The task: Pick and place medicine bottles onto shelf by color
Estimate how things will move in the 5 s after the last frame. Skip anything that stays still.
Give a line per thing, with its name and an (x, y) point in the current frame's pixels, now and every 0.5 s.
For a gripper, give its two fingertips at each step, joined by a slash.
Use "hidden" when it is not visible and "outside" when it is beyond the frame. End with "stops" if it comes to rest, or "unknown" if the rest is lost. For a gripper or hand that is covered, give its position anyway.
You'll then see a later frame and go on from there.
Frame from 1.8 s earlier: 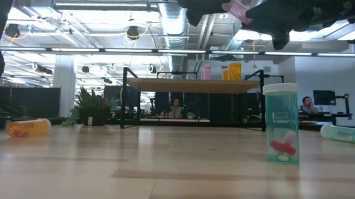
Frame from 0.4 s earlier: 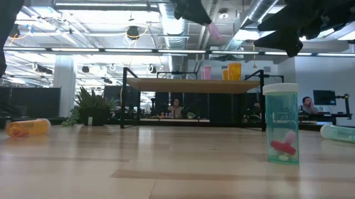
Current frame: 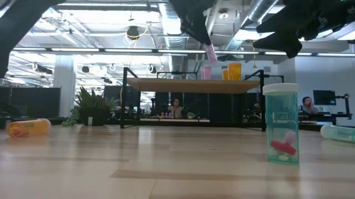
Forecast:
pink pill bottle: (210, 52) (208, 61) (209, 65) (210, 66) (212, 71) (215, 65) (218, 53) (226, 45) (240, 45) (251, 43) (242, 37)
robot's left gripper: (207, 46)/(209, 45) (206, 56)/(207, 55) (205, 60)/(206, 60) (207, 59)/(209, 58) (207, 70)/(208, 70) (200, 68)/(201, 68) (204, 52)/(204, 49) (220, 35)/(219, 30) (232, 37)/(231, 32) (239, 44)/(239, 39) (225, 40)/(225, 35)
robot's right gripper: (255, 31)/(253, 46) (256, 34)/(254, 48) (256, 33)/(254, 48) (256, 33)/(254, 48) (256, 33)/(254, 48) (256, 33)/(254, 48) (252, 28)/(254, 39) (266, 20)/(263, 34) (269, 16)/(264, 32) (269, 17)/(264, 32) (266, 18)/(262, 34)

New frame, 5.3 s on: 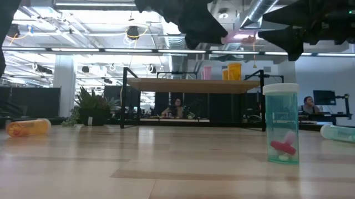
pink pill bottle: (239, 36) (240, 34) (242, 33) (238, 27) (223, 31) (207, 47) (208, 60) (210, 71) (212, 68) (220, 63) (229, 54)
robot's left gripper: (225, 40)/(226, 35) (226, 39)/(226, 33) (232, 31)/(232, 25) (240, 16)/(240, 9) (210, 26)/(212, 22) (202, 41)/(204, 40) (205, 54)/(207, 53) (207, 65)/(209, 65) (204, 62)/(206, 62) (208, 57)/(208, 54) (219, 47)/(219, 43)
robot's right gripper: (262, 18)/(257, 35) (254, 26)/(250, 43) (253, 29)/(250, 45) (252, 35)/(250, 50) (248, 51)/(249, 64) (247, 57)/(248, 69) (246, 59)/(248, 71) (246, 60)/(249, 73) (246, 61)/(249, 73) (250, 37)/(250, 52) (261, 39)/(260, 54)

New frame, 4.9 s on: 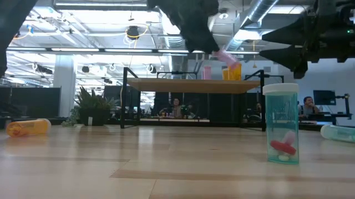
pink pill bottle: (226, 59) (239, 35) (242, 32) (241, 35) (241, 35) (232, 38) (220, 42) (209, 44) (202, 43) (206, 52) (208, 64)
robot's left gripper: (218, 52)/(218, 49) (227, 36)/(227, 31) (232, 29)/(232, 23) (228, 36)/(229, 32) (233, 29)/(234, 24) (241, 11)/(242, 5) (220, 31)/(221, 27) (202, 41)/(204, 40) (198, 37)/(200, 36) (207, 45)/(209, 43) (208, 54)/(210, 53)
robot's right gripper: (261, 38)/(260, 54) (258, 32)/(257, 49) (250, 32)/(250, 48) (250, 31)/(250, 47) (250, 35)/(250, 51) (244, 34)/(246, 49) (241, 38)/(243, 52) (241, 41)/(244, 54) stops

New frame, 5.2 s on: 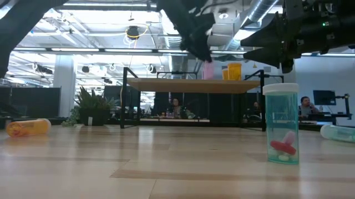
robot's left gripper: (208, 63)/(210, 63) (208, 66)/(210, 65) (205, 68)/(208, 68) (205, 65)/(208, 65) (202, 35)/(205, 33) (205, 8)/(207, 1) outside outside outside outside outside
robot's right gripper: (240, 43)/(243, 56) (240, 44)/(244, 57) (240, 44)/(244, 57) (240, 44)/(243, 57) (240, 44)/(243, 57) (243, 39)/(245, 54) (238, 36)/(239, 50) (219, 22)/(221, 36) (251, 23)/(255, 44) (318, 56)/(330, 72) (334, 100)/outside

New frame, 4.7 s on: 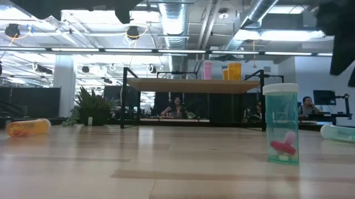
pale green pill bottle: (340, 133) (339, 133) (338, 133) (337, 133) (323, 128) (290, 113) (216, 35) (212, 34) (210, 30) (208, 26) (206, 22)
robot's left gripper: outside outside outside outside outside outside (183, 0)/outside (200, 20)/(199, 2) (201, 24)/(199, 3) (201, 28)/(202, 10) (201, 25)/(201, 10)
robot's right gripper: (329, 76)/(350, 87) (333, 112)/(354, 113) (340, 133)/outside (342, 145)/outside (344, 139)/(354, 141) (285, 116)/(291, 121) (216, 39)/(217, 48) (210, 38)/(212, 45) (209, 32)/(210, 38) (206, 27)/(207, 34) (205, 26)/(207, 32)

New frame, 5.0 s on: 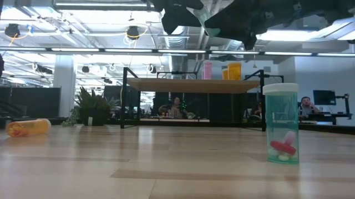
pale green pill bottle: (206, 22) (206, 22) (203, 25) (195, 37) (186, 52) (177, 66) (177, 73) (178, 77) stops
robot's left gripper: (201, 25)/(201, 10) (201, 21)/(201, 12) (200, 21)/(200, 14) (181, 29)/(182, 25) (173, 47)/(176, 45) (178, 63)/(180, 62) (177, 74)/(180, 73) (177, 76)/(180, 75) (176, 77)/(179, 76) (176, 77)/(180, 75) (164, 55)/(168, 53)
robot's right gripper: (205, 26)/(207, 32) (205, 26)/(207, 32) (204, 26)/(206, 36) (206, 39)/(209, 50) (207, 45)/(211, 55) (206, 49)/(210, 58) (206, 50)/(210, 58) (206, 51)/(211, 60) stops

